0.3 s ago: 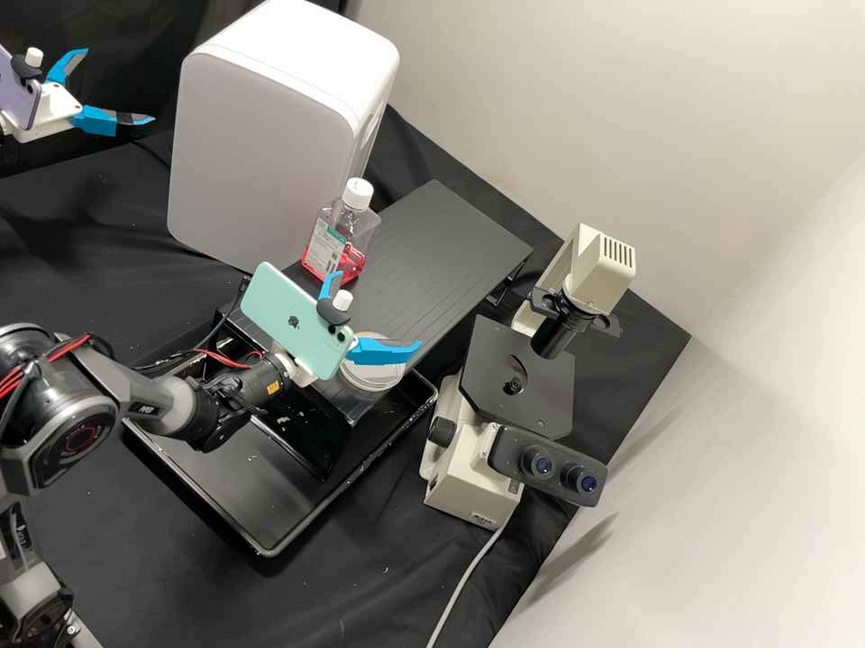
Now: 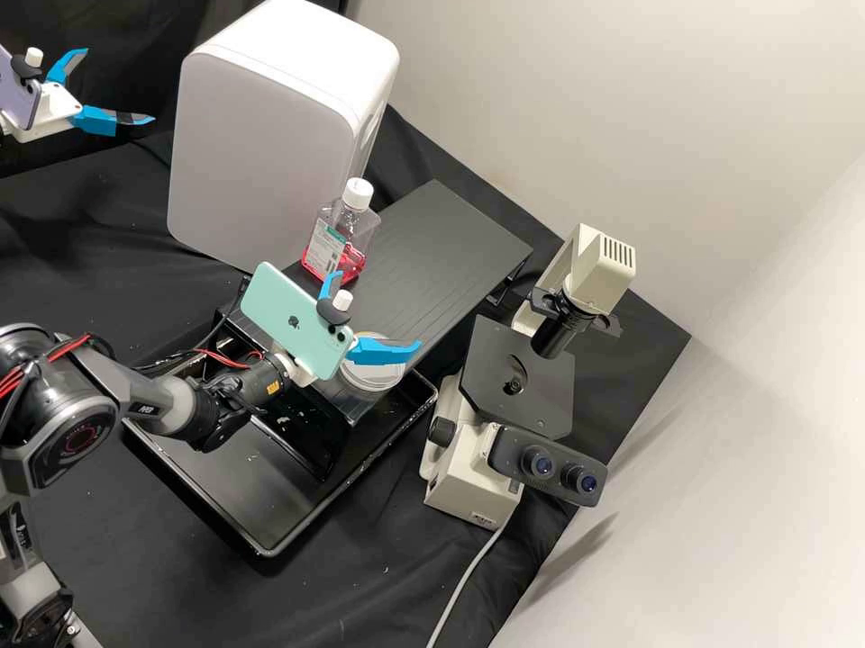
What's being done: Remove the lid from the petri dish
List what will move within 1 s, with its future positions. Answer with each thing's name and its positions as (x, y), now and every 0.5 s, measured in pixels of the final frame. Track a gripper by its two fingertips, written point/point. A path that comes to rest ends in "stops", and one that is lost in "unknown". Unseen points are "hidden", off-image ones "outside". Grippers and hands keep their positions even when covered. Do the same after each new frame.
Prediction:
left gripper: (89, 50)/(154, 119) (96, 54)/(161, 124) (138, 108)/(174, 196)

